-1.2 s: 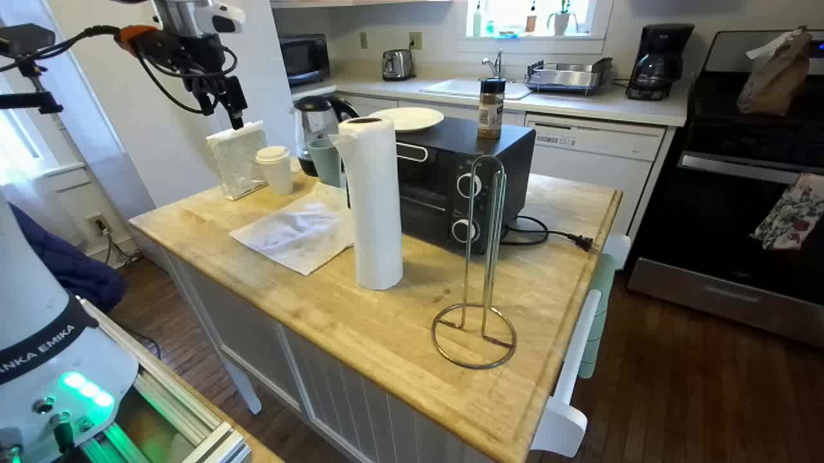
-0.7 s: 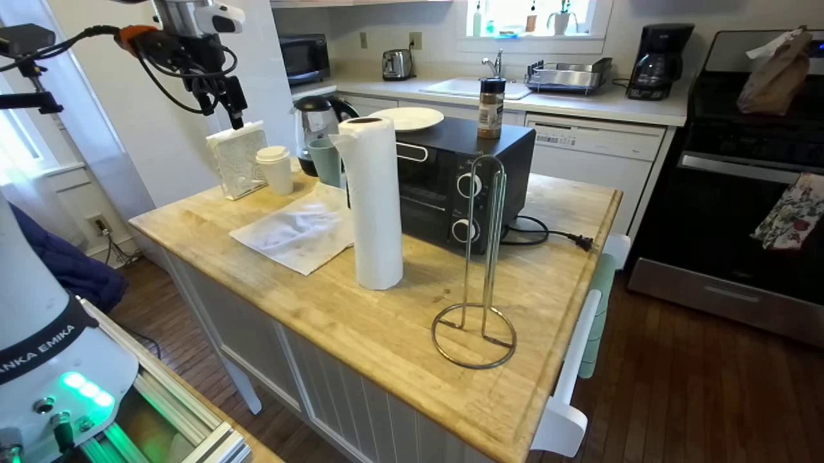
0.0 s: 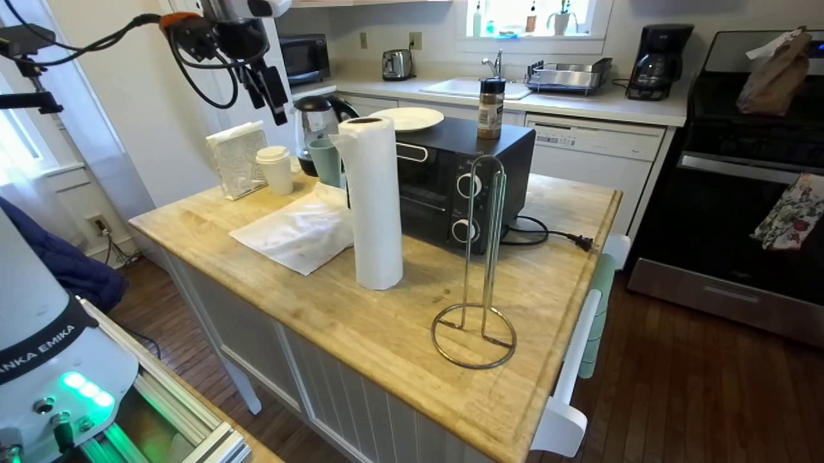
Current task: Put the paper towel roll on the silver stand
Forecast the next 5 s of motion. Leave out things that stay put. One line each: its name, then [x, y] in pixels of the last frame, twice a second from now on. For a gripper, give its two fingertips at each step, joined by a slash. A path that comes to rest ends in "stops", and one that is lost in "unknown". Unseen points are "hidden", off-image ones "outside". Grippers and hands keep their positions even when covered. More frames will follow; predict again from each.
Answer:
white paper towel roll: [375, 202] [375, 202] [375, 202] [375, 202] [375, 202] [375, 202] [375, 202] [374, 202] [387, 171] [404, 132] [413, 80]
gripper: [282, 122]/[263, 108] [311, 105]/[292, 96] [326, 101]/[310, 97] [328, 101]/[313, 96] [338, 108]/[324, 101] [355, 113]/[339, 103] [359, 122]/[345, 111] [360, 133]/[355, 128] [381, 113]/[380, 113] [385, 25]/[385, 25] outside

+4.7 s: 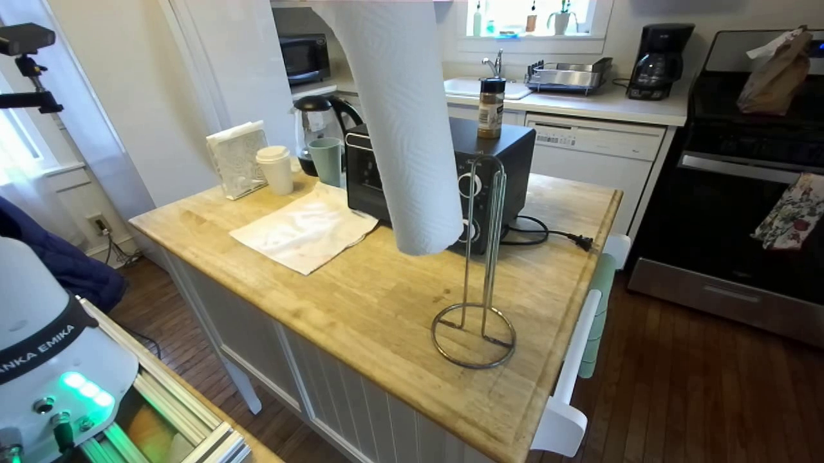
white paper towel roll: [407, 112] [420, 53] [440, 5] [445, 19] [457, 18] [470, 31] [475, 65] [476, 144] [477, 224] [475, 252] [474, 253]

